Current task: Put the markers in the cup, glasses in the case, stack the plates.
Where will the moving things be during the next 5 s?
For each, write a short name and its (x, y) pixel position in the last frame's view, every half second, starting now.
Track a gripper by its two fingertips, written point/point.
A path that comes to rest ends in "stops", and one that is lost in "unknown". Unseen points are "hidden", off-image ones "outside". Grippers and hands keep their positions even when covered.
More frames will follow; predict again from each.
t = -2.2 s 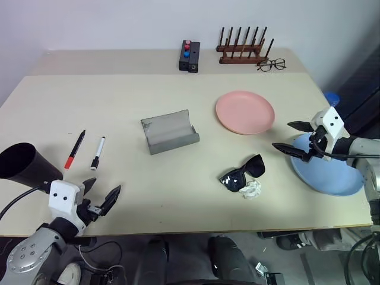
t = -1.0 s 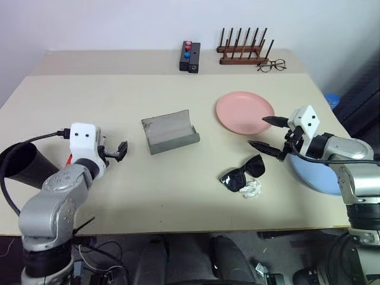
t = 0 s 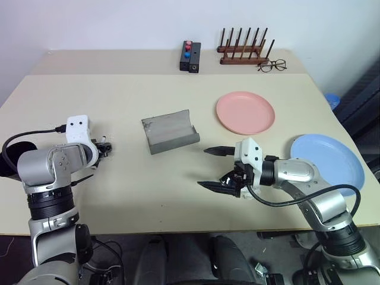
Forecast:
white marker with black cap: (100, 152) (68, 112) hidden hidden hidden hidden hidden hidden hidden hidden hidden
black marker with red cap: hidden hidden (76, 148) (76, 148) (76, 148) (76, 148) (76, 148) (76, 148) hidden (86, 127) (60, 94)
left gripper: (97, 146)/(106, 146) (64, 110)/(71, 109) outside (0, 146)/(2, 145) (0, 144)/(1, 142) (14, 118)/(21, 116) (39, 94)/(55, 92) (61, 131)/(78, 128) (67, 145)/(79, 143) (81, 124)/(86, 122) (54, 83)/(58, 81)
right gripper: (204, 151)/(197, 182) (202, 143)/(194, 174) (194, 140)/(185, 171) (184, 145)/(178, 177) (183, 147)/(176, 178) (183, 147)/(175, 178) (182, 148)/(174, 178) (182, 147)/(173, 177) (183, 147)/(173, 176) (182, 146)/(174, 175) (182, 136)/(175, 166)

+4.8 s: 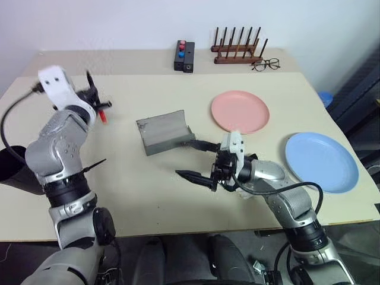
black marker with red cap: (96, 97) (6, 89) (2, 140) hidden hidden hidden hidden hidden hidden hidden hidden
gray glasses case: (170, 132) (170, 132) (170, 132) (170, 132) (170, 132) (170, 132) (169, 132) (169, 136) (170, 149) (167, 164) (166, 163)
left gripper: (90, 90)/(96, 88) (0, 71)/(1, 69) (0, 132)/(0, 130) (0, 143)/(0, 141) (0, 138)/(0, 137) (52, 125)/(65, 126) (141, 128)/(157, 143) (159, 145)/(166, 158) (159, 163)/(162, 169) (152, 180)/(156, 186) (161, 160)/(162, 176)
right gripper: (181, 142)/(175, 171) (183, 126)/(176, 159) (176, 137)/(171, 171) (175, 139)/(169, 173) (175, 139)/(168, 173) (177, 138)/(171, 171) (188, 140)/(181, 173) (216, 143)/(208, 174) (241, 141)/(231, 168) (242, 143)/(233, 170) (245, 140)/(237, 169)

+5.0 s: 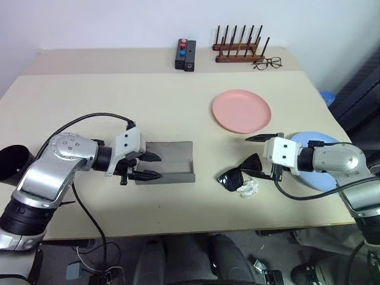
black sunglasses: (243, 173) (243, 173) (241, 170) (236, 166) (235, 165) (235, 164) (236, 166) (236, 166) (236, 165) (212, 157) (166, 150)
left gripper: (161, 160)/(162, 176) (166, 181)/(172, 197) (166, 182)/(172, 196) (166, 181)/(173, 195) (165, 181)/(172, 196) (165, 180)/(173, 195) (165, 180)/(173, 194) (166, 179)/(173, 194) (166, 179)/(173, 194) (143, 172)/(153, 183) (131, 192)/(141, 205)
right gripper: (245, 140)/(237, 169) (239, 147)/(242, 173) (236, 151)/(241, 170) (235, 161)/(237, 165) (234, 160)/(235, 164) (233, 160)/(235, 164) (232, 154)/(237, 169) (230, 154)/(236, 168) (234, 160)/(236, 164) (210, 151)/(211, 156) (167, 144)/(167, 148)

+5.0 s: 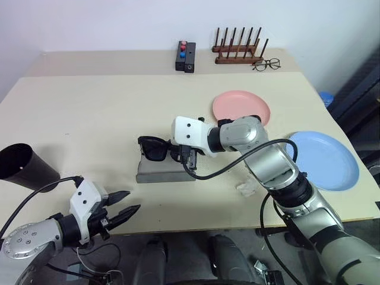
gray glasses case: (167, 162) (165, 163) (172, 163) (172, 163) (172, 163) (172, 163) (172, 164) (173, 171) stops
black sunglasses: (166, 150) (161, 160) (175, 162) (172, 166) (172, 166) (172, 166) (172, 166) hidden hidden hidden hidden
left gripper: (131, 192)/(141, 205) (131, 185)/(141, 199) (131, 181)/(141, 195) (133, 176)/(144, 190) (134, 169)/(145, 182) (147, 124)/(150, 126) (166, 143)/(167, 145) (166, 162)/(168, 164) (172, 162)/(174, 165) (178, 165)/(179, 167) (178, 162)/(179, 164)
right gripper: (167, 144)/(167, 148) (160, 156)/(160, 160) (173, 158)/(173, 162) (176, 150)/(178, 164) (177, 134)/(177, 138) (199, 151)/(199, 154) (212, 164)/(212, 166) (220, 168)/(220, 171) (231, 162)/(231, 169) (244, 138)/(239, 154) (249, 128)/(242, 143)

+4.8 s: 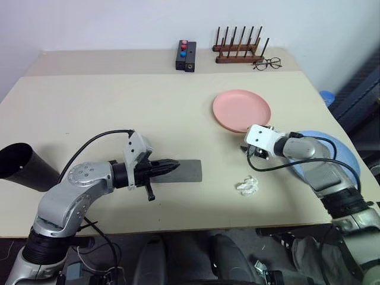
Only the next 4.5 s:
pink plate: (243, 112) (246, 108) (291, 113) (323, 143) (325, 160) stops
crumpled white tissue: (248, 186) (248, 186) (248, 186) (248, 186) (248, 186) (250, 183) (255, 177) (279, 160) hidden hidden
left gripper: (179, 162)/(180, 164) (176, 162)/(177, 164) (179, 156)/(180, 158) (190, 151)/(191, 154) (193, 152)/(194, 154) (191, 153)/(192, 156) (189, 155)/(190, 158) (176, 156)/(177, 159) (156, 157)/(157, 159) (135, 158)/(137, 160)
right gripper: (250, 128)/(240, 147) (247, 127)/(243, 136) (287, 136)/(285, 140) (321, 157)/(316, 170) (294, 166)/(285, 193) (267, 168)/(261, 191) (258, 172)/(256, 181) (275, 156)/(273, 160) (270, 147)/(265, 156) (265, 138)/(257, 152)

